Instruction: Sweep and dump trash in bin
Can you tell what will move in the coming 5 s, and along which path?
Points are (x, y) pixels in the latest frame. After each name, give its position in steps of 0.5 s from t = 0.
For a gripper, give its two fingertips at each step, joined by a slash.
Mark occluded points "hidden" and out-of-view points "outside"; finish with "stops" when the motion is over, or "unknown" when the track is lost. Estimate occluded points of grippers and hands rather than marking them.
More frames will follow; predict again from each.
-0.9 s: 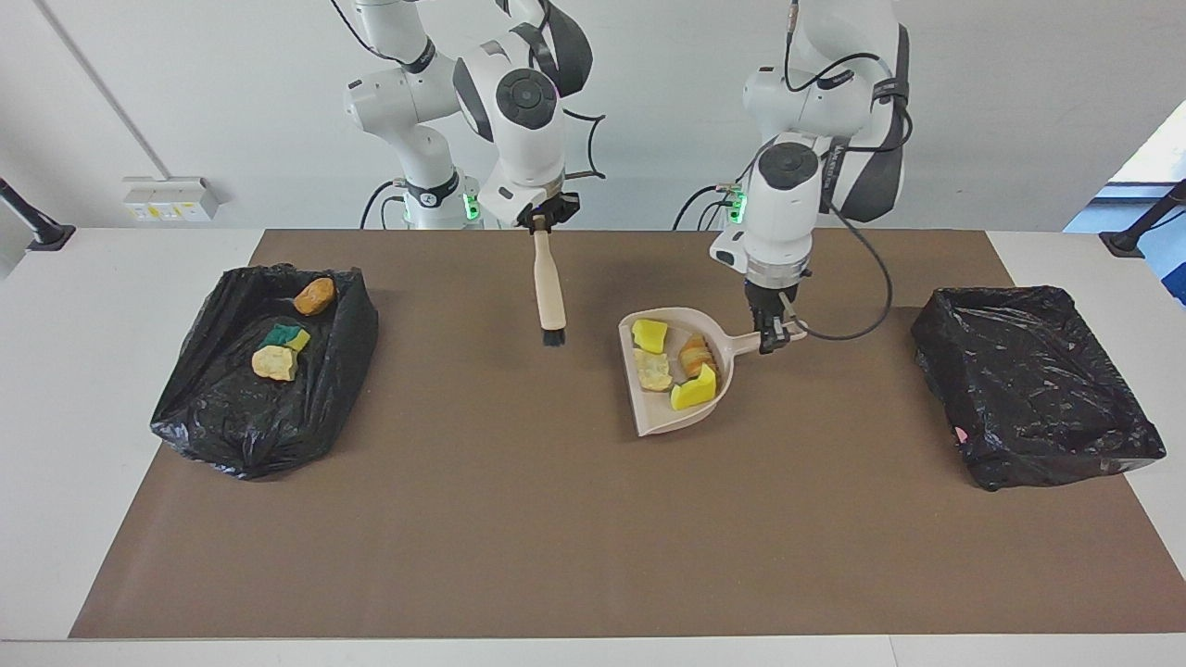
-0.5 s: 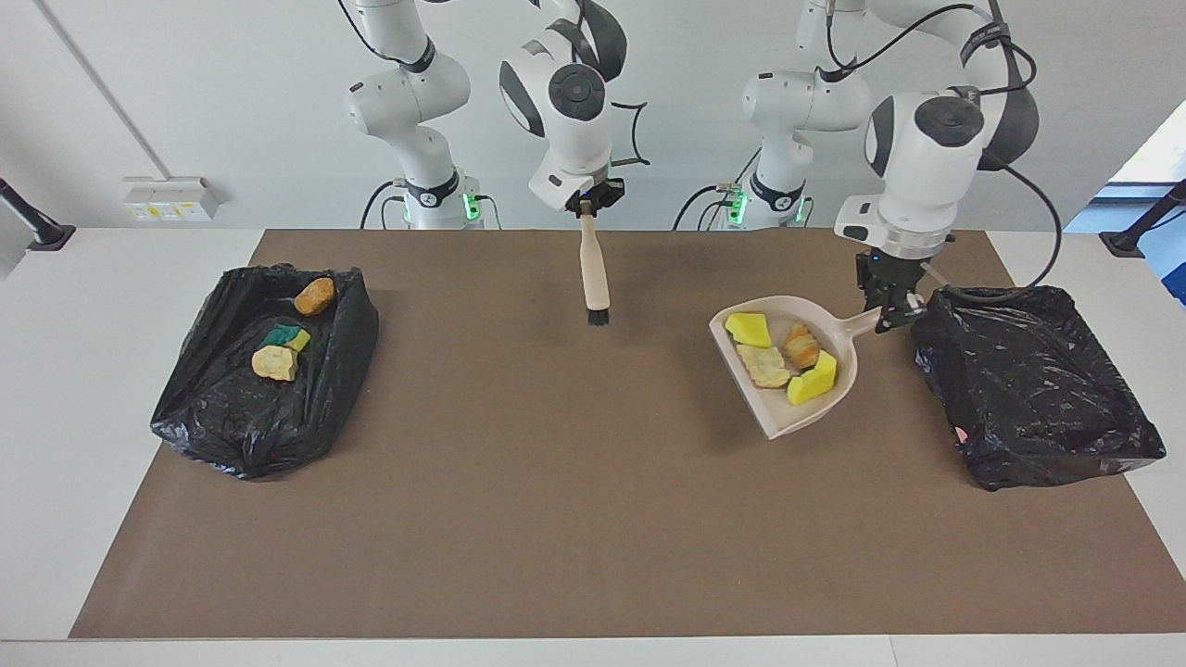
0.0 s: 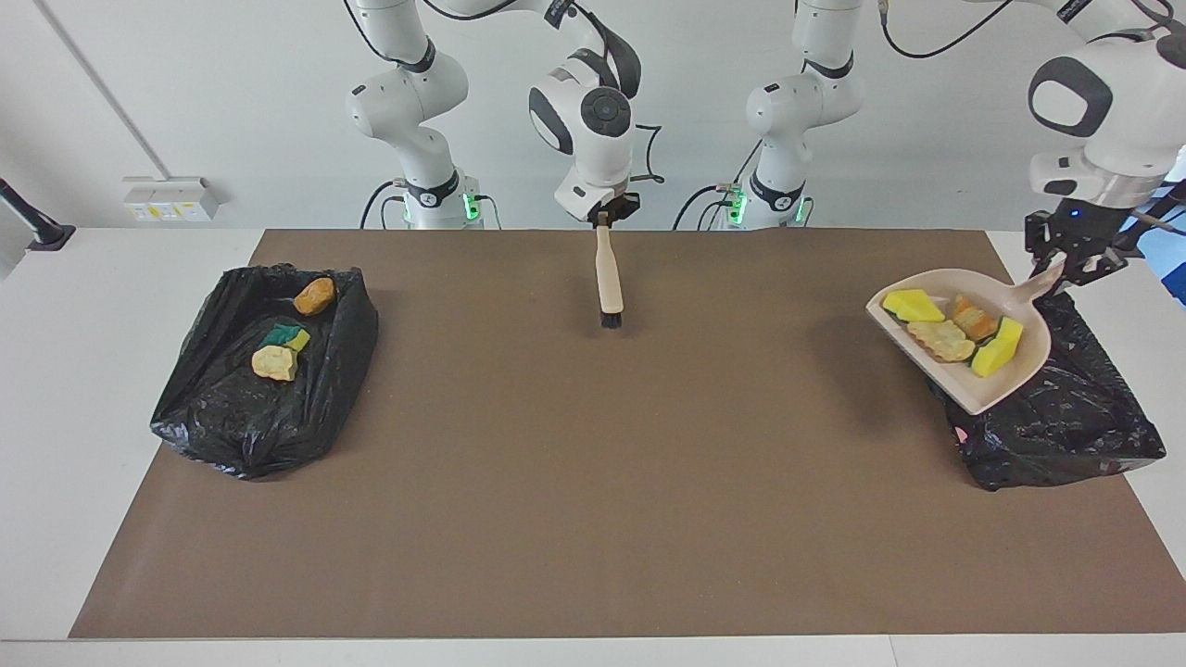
beige dustpan: (966, 337) (1043, 331) (1097, 333) (1130, 310) (1069, 339) (967, 387) (828, 442) (743, 458) (676, 459) (645, 461) (639, 461)
small yellow sponge piece: (912, 304) (986, 299) (1003, 319) (997, 322) hidden (995, 322) stops
large yellow sponge piece: (997, 346) (1078, 342) (1060, 371) (1040, 386) hidden (1038, 387) stops
pale bread piece: (940, 339) (1014, 333) (1022, 363) (1000, 375) hidden hidden (997, 376) stops
orange-brown pastry piece: (973, 319) (1051, 314) (1048, 332) (1020, 346) hidden hidden (1015, 348) stops
robot's left gripper: (1034, 283)/(1051, 294) (1168, 286)/outside outside outside outside (1005, 331)/(1024, 343) (835, 365)/(854, 371) (712, 378)/(730, 381) (629, 384)/(646, 384) (618, 386)/(635, 385) (602, 384)/(649, 381)
robot's right gripper: (596, 225)/(609, 225) (595, 240)/(607, 239) (598, 244)/(610, 244) (599, 243)/(610, 243) (589, 243)/(626, 241) (571, 270)/(618, 269) (495, 302)/(549, 307) (399, 275)/(461, 281) (337, 239)/(401, 249) (214, 189)/(281, 201) (208, 200)/(272, 213)

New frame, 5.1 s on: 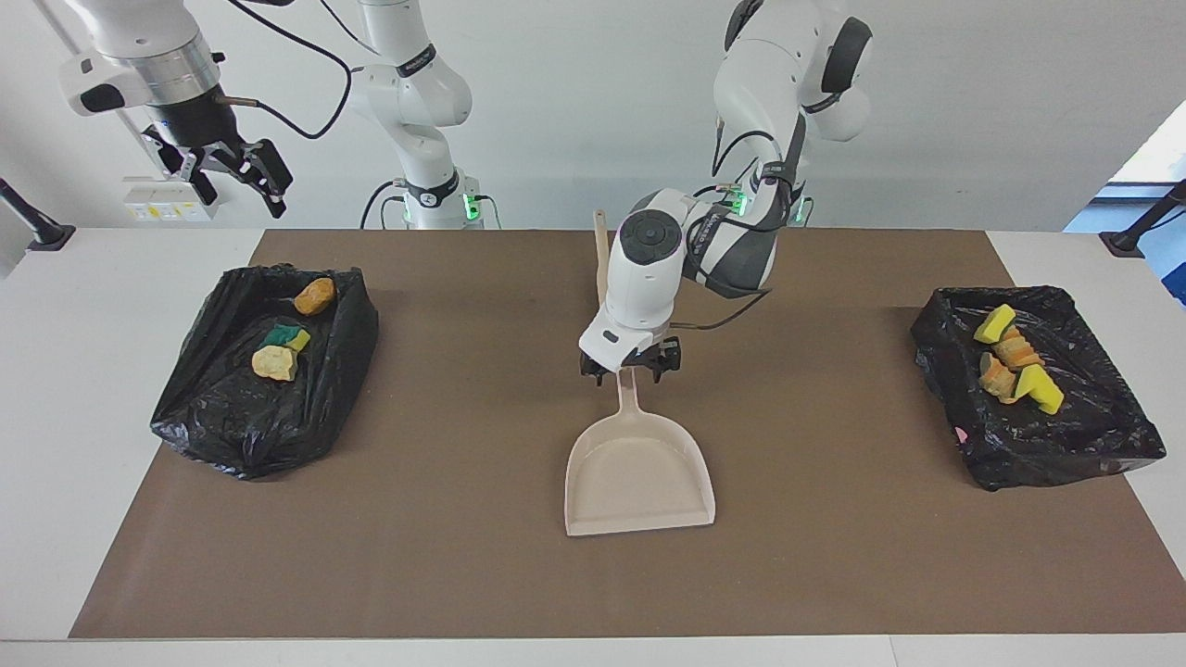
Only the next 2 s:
robot's left gripper: (602, 382)/(654, 379) (701, 349)/(756, 344) (791, 288)/(849, 284) (872, 240)/(938, 241) (918, 227)/(989, 231)
robot's right gripper: (215, 201)/(279, 214) (228, 203)/(294, 213) (247, 205)/(314, 213) (251, 205)/(318, 212) (258, 205)/(326, 211)

